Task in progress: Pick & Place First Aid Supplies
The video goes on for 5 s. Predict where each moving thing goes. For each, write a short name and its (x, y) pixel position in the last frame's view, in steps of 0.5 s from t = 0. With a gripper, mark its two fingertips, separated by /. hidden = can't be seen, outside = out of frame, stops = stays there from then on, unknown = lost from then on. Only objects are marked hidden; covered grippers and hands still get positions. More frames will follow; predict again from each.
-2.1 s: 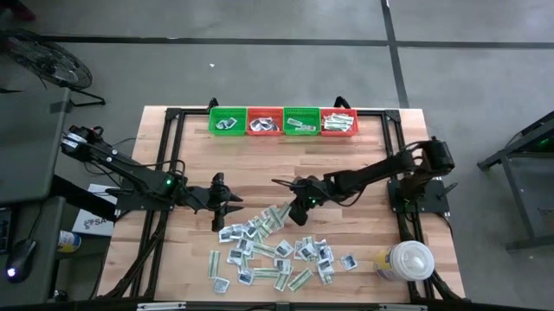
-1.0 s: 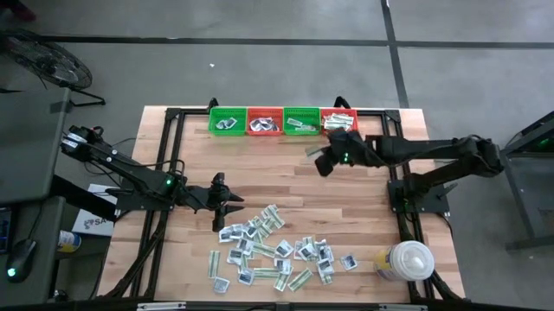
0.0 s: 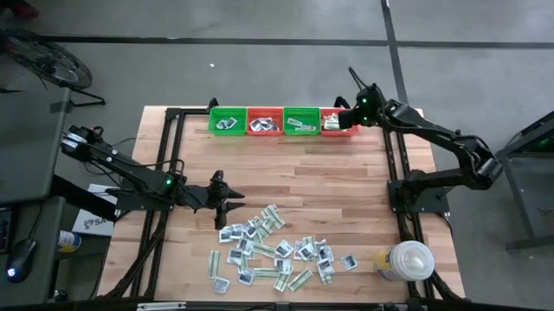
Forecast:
robot's left gripper: (245, 198)/(245, 204) (245, 198)/(245, 204) (245, 198)/(245, 204) (245, 197)/(246, 203) (245, 197)/(246, 204) (245, 200)/(245, 207) (246, 205)/(246, 211) (248, 210)/(248, 216) (247, 211)/(247, 217) (246, 204)/(245, 211) (245, 203)/(245, 209)
robot's right gripper: (351, 115)/(351, 115) (349, 115)/(349, 115) (345, 118)/(345, 118) (343, 118)/(346, 118) (332, 110)/(338, 109) (307, 141)/(312, 137) (293, 190)/(296, 183) (274, 212)/(274, 204) (274, 207)/(271, 198) (272, 207)/(270, 198) (271, 211)/(267, 203)

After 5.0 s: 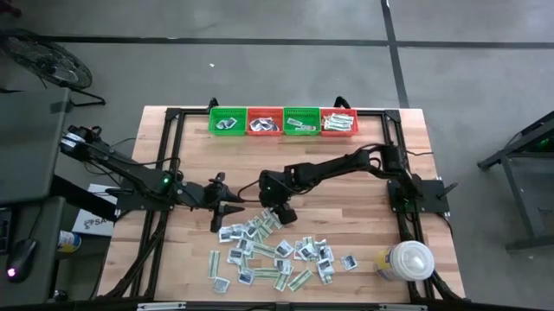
small wrapped bandage: (269, 212) (269, 211) (268, 210) (266, 198) (264, 189) (262, 186) stops
green-printed wrapped bandage: (274, 218) (274, 216) (272, 213) (270, 201) (269, 192) (267, 191) (265, 190) (264, 191) (264, 194) (264, 197) (269, 202)
robot's left gripper: (245, 203)/(245, 209) (245, 203)/(244, 210) (245, 203)/(244, 209) (245, 203)/(245, 210) (244, 198)/(245, 205) (244, 189)/(246, 195) (252, 186)/(254, 191) (256, 189)/(257, 192) stops
robot's right gripper: (271, 211)/(267, 203) (272, 211)/(269, 203) (271, 204)/(271, 203) (267, 196)/(267, 196) (267, 187)/(267, 187) (263, 183)/(263, 183) (262, 182)/(262, 182) (261, 183)/(261, 183) (262, 184)/(262, 184) (264, 187)/(264, 185) (274, 182)/(274, 178)

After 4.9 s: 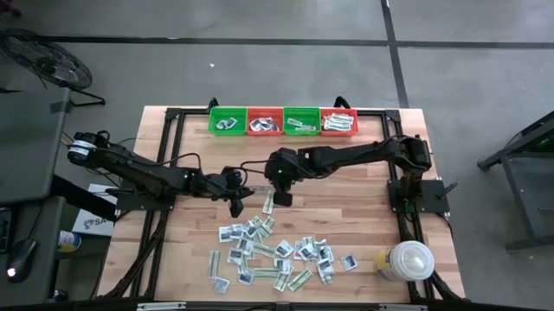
small wrapped bandage: (260, 188) (257, 183) (254, 163) (246, 132) (238, 116) (253, 111) (283, 114) (299, 118) (300, 124) stops
robot's left gripper: (254, 193)/(254, 193) (255, 185)/(255, 185) (252, 167)/(252, 167) (241, 133)/(241, 133) (231, 115)/(231, 115) (248, 112)/(248, 112) (283, 116)/(283, 116) (298, 121)/(298, 121) (299, 121)/(299, 122) (301, 118)/(303, 121) (278, 134)/(278, 138)
robot's right gripper: (271, 183)/(272, 181) (296, 175)/(296, 171) (306, 182)/(307, 178) (315, 166)/(316, 163) (315, 151)/(316, 148) (321, 138)/(322, 135) (328, 126)/(329, 123) (331, 123)/(332, 120) stops

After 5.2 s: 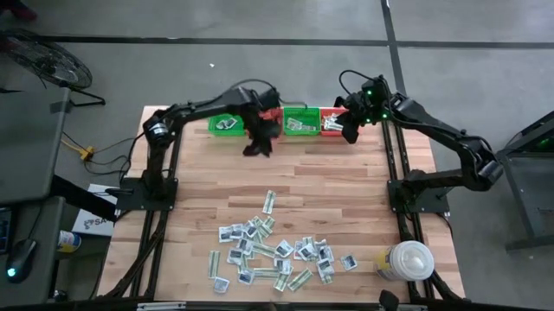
green-printed wrapped bandage: (269, 202) (269, 202) (269, 202) (269, 202) (269, 202) (269, 202) (269, 200) (269, 196) (268, 193) (294, 144) (314, 102)
robot's left gripper: (271, 154)/(268, 158) (274, 176)/(269, 182) (276, 182)/(271, 189) (274, 188)/(270, 194) (273, 192)/(268, 198) (271, 195)/(267, 201) (270, 195)/(268, 197) (268, 196)/(268, 196) (271, 184)/(271, 184) (294, 129)/(294, 129) (308, 91)/(308, 91)
robot's right gripper: (334, 122)/(336, 119) (335, 123)/(336, 120) (334, 124)/(336, 121) (334, 124)/(335, 121) (334, 125)/(335, 122) (334, 125)/(335, 122) (334, 126)/(336, 123) (334, 126)/(336, 123) (334, 126)/(336, 123) (330, 125)/(331, 122) (323, 115)/(324, 107)

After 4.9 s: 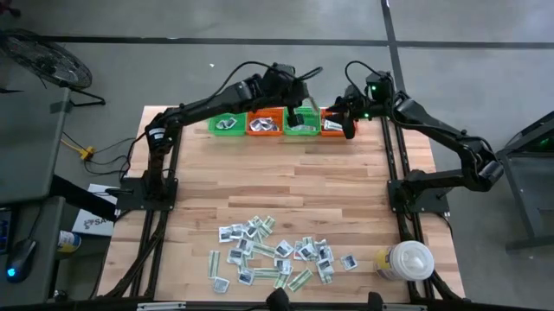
green-printed wrapped bandage: (313, 104) (318, 94) (319, 92) (317, 92) (317, 93) (318, 94) (323, 95) (332, 98) (334, 109) (334, 113) (335, 117)
robot's left gripper: (308, 95)/(308, 95) (311, 86)/(311, 86) (312, 85)/(312, 85) (312, 86)/(312, 86) (312, 85)/(312, 86) (301, 72)/(305, 82) (285, 78)/(288, 88) (294, 98)/(296, 108) (272, 106)/(275, 115) (254, 109)/(256, 118) (255, 114)/(255, 123)
robot's right gripper: (324, 117)/(325, 111) (321, 104)/(324, 95) (317, 102)/(319, 97) (318, 98)/(318, 98) (318, 98)/(318, 98) (322, 99)/(322, 99) (326, 101)/(326, 101) (335, 102)/(335, 102) (336, 114)/(336, 114) (339, 124)/(339, 124) (342, 123)/(343, 122)

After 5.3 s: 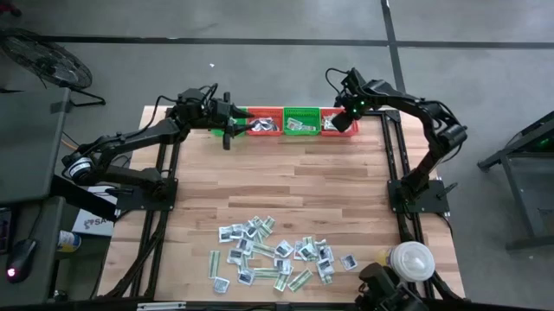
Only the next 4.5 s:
robot's left gripper: (255, 117)/(255, 126) (254, 126)/(254, 135) (255, 146)/(253, 155) (259, 181)/(258, 189) (264, 209)/(263, 216) (268, 208)/(268, 216) (265, 213)/(265, 220) (263, 215)/(263, 223) (264, 216)/(264, 223) (270, 220)/(270, 227)
robot's right gripper: (341, 123)/(345, 119) (342, 119)/(347, 116) (342, 114)/(346, 110) (332, 129)/(335, 124) (340, 140)/(341, 134) (348, 149)/(349, 142) (354, 161)/(355, 154) stops

